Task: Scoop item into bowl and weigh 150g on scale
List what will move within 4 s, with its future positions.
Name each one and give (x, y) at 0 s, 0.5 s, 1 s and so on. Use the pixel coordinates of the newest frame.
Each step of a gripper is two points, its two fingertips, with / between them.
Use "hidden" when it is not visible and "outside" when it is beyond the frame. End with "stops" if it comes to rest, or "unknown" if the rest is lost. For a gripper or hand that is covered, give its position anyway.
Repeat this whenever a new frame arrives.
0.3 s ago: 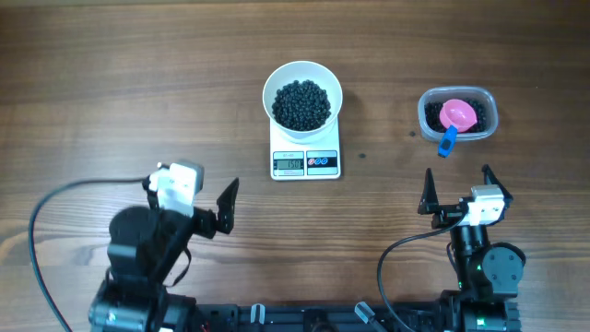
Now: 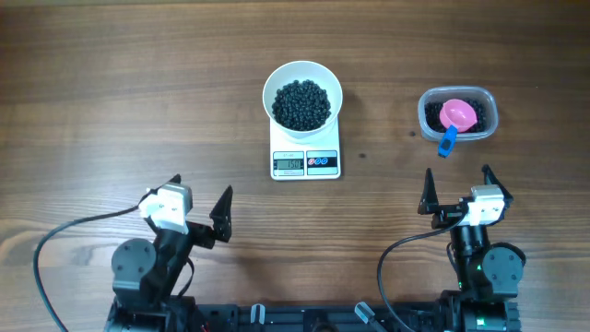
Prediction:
left gripper: (179, 174)/(230, 185) (174, 174)/(225, 181) (169, 173)/(219, 177) (164, 172)/(214, 174) (159, 172)/(211, 174) stops

